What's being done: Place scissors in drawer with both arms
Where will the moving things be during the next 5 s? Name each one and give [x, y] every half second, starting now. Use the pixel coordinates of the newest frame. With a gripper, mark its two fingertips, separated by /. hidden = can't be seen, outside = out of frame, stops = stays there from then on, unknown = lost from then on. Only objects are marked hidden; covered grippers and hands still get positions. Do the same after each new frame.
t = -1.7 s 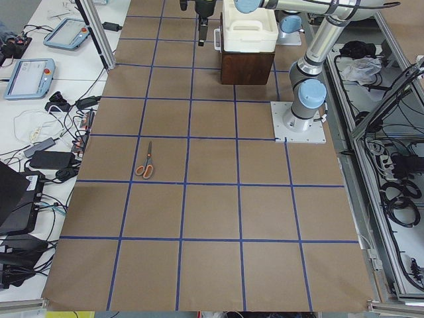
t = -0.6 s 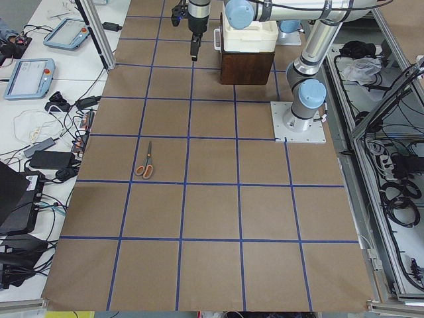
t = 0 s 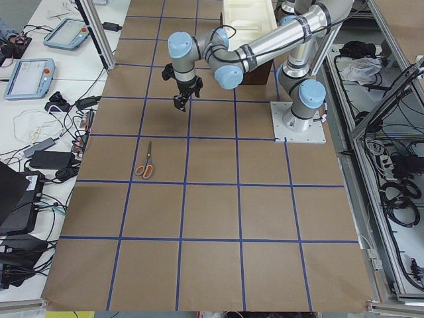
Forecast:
orange-handled scissors: [146, 162] [146, 162] [146, 162] [146, 162] [146, 162] [146, 162] [146, 162] [146, 160] [150, 146] [160, 127] [171, 107]
robot's left gripper: [185, 110]/[197, 97] [157, 132]/[176, 128] [142, 148]/[161, 149] [142, 158]/[160, 160] [142, 160]/[160, 162] [144, 161]/[159, 163] [146, 162]/[157, 163] [147, 159]/[153, 159] [150, 145]/[156, 146] [160, 118]/[167, 118] [177, 90]/[184, 90]
robot's right gripper: outside outside [190, 8]/[205, 2] [192, 24]/[207, 18] [196, 35]/[211, 29] [200, 40]/[214, 33] [200, 43]/[215, 36] [202, 44]/[215, 37] [202, 45]/[216, 37] stops

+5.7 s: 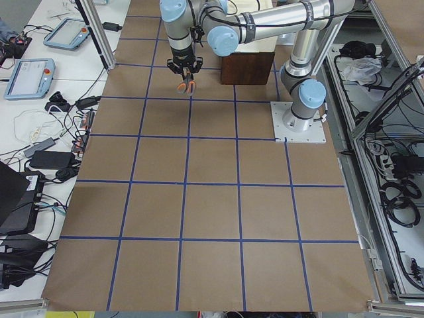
orange-handled scissors: [187, 79] [187, 79] [186, 79] [186, 75] [187, 70] stops
wooden drawer with white handle: [239, 44] [236, 44] [234, 44] [231, 44] [227, 44] [224, 44] [221, 44] [218, 44] [214, 44] [211, 44] [208, 44]
robot's left gripper: [185, 80]/[192, 79] [185, 80]/[192, 79] [185, 80]/[192, 79] [184, 76]/[191, 75] [185, 71]/[192, 70] stops
robot's right gripper: [203, 47]/[217, 40] [203, 48]/[216, 41] [197, 47]/[211, 40] [193, 46]/[207, 40] [190, 44]/[204, 39] [186, 44]/[200, 38] [183, 44]/[197, 39] [180, 44]/[195, 38] [179, 43]/[193, 38] stops

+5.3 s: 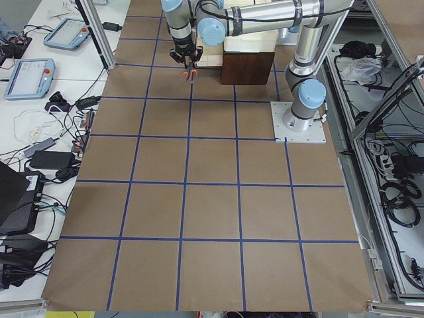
orange-handled scissors: [189, 68] [189, 66] [190, 64] [190, 62] [190, 61] [190, 61] [191, 58] [193, 51] [195, 44] [198, 38] [201, 33]
robot's left gripper: [188, 68]/[194, 68] [188, 67]/[194, 66] [188, 63]/[194, 62] [188, 62]/[194, 62] [188, 62]/[195, 61] [188, 62]/[195, 61] [188, 61]/[195, 60] [190, 57]/[196, 56] [193, 46]/[199, 45] [195, 38]/[201, 37] [199, 34]/[205, 33]
robot's right gripper: [177, 40]/[191, 35] [178, 40]/[192, 35] [179, 41]/[194, 36] [179, 43]/[193, 37] [177, 43]/[191, 37] [175, 43]/[188, 38] [172, 43]/[186, 38] [170, 43]/[184, 38] [167, 42]/[181, 37] [166, 28]/[179, 22] [175, 12]/[182, 3]

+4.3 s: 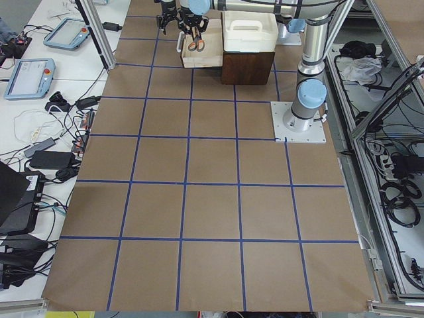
orange-handled scissors: [197, 40] [200, 35] [202, 35] [204, 38] [206, 40] [207, 39] [206, 44] stops
robot's left gripper: [194, 41]/[200, 40] [197, 35]/[203, 34] [202, 36]/[208, 35] [202, 40]/[208, 40] [204, 41]/[209, 40] [206, 40]/[211, 39] [205, 39]/[213, 38] [198, 33]/[213, 29] [190, 39]/[204, 31] [190, 43]/[198, 32] [197, 44]/[199, 31]
robot's right gripper: [166, 36]/[179, 31] [171, 16]/[180, 8] [179, 8]/outside [181, 8]/outside [180, 6]/outside [181, 5]/outside [181, 5]/outside [182, 4]/outside [183, 5]/outside [184, 5]/outside outside

